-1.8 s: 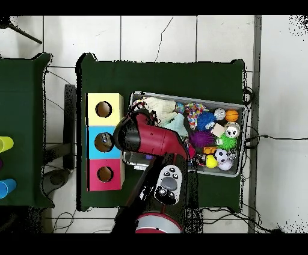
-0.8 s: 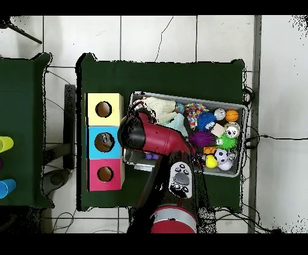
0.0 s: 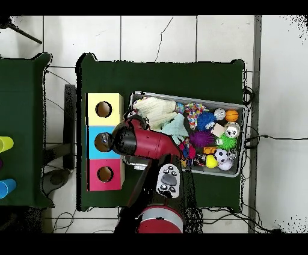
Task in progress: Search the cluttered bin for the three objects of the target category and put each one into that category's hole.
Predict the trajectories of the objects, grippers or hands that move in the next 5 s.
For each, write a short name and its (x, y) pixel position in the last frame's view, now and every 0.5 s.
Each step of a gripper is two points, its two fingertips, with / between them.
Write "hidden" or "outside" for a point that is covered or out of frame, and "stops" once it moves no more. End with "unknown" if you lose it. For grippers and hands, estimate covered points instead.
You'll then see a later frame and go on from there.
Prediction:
gripper: (141, 111)/(147, 118) (142, 111)/(148, 118) (143, 108)/(149, 115) (143, 109)/(148, 117) (138, 114)/(142, 122) (124, 119)/(130, 126) (124, 120)/(131, 127) (125, 124)/(132, 130) (130, 122)/(138, 127) (133, 120)/(142, 123) (133, 120)/(142, 123)

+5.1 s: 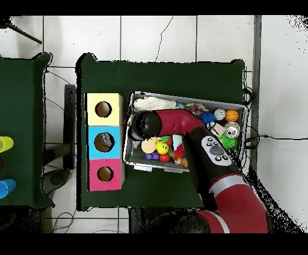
gripper: (133, 120)/(142, 123) (134, 121)/(143, 123) (134, 120)/(144, 123) (143, 118)/(152, 121) (142, 119)/(151, 122) (132, 120)/(141, 123) (129, 120)/(139, 122) (130, 119)/(139, 122) (131, 116)/(140, 119) (134, 112)/(144, 115) (135, 112)/(144, 114)

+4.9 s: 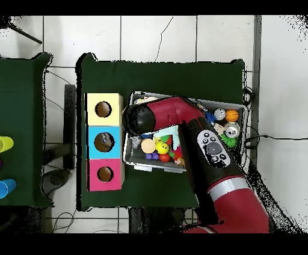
gripper: (135, 112)/(144, 114) (135, 112)/(145, 114) (136, 116)/(145, 118) (140, 117)/(142, 118) (139, 117)/(140, 118) (145, 112)/(146, 112) (153, 110)/(155, 110) (148, 118)/(150, 118) (136, 126)/(138, 127) (122, 133)/(124, 134) (119, 138)/(120, 139)

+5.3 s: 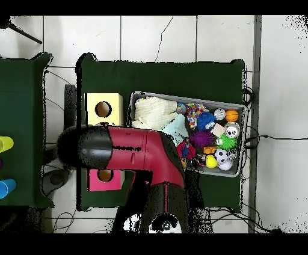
gripper: (118, 136)/(119, 137) (110, 138)/(110, 138) (102, 139)/(102, 139) (130, 143)/(130, 143) (160, 131)/(161, 134) (156, 125)/(162, 134) (151, 134)/(157, 142) (157, 138)/(163, 146) (153, 138)/(160, 146) (147, 134)/(153, 141) (144, 134)/(150, 141)

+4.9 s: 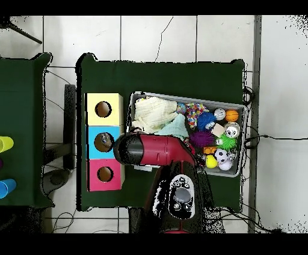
gripper: (145, 134)/(151, 141) (144, 136)/(151, 143) (149, 144)/(156, 150) (154, 148)/(160, 154) (155, 146)/(162, 152) (153, 140)/(159, 147) (146, 137)/(153, 144) (144, 139)/(151, 146) (145, 147)/(152, 154) (148, 153)/(154, 160) (150, 155)/(156, 161)

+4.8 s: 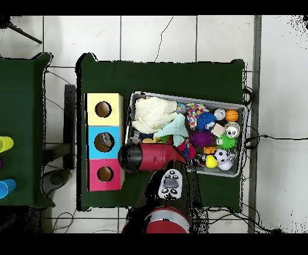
gripper: (149, 154)/(155, 161) (151, 154)/(157, 161) (155, 154)/(157, 156) (157, 151)/(159, 154) (158, 147)/(160, 149) (161, 143)/(163, 146) (150, 134)/(152, 137) (136, 131)/(138, 134) (122, 123)/(124, 127) (114, 112)/(117, 116) (113, 107)/(115, 111)

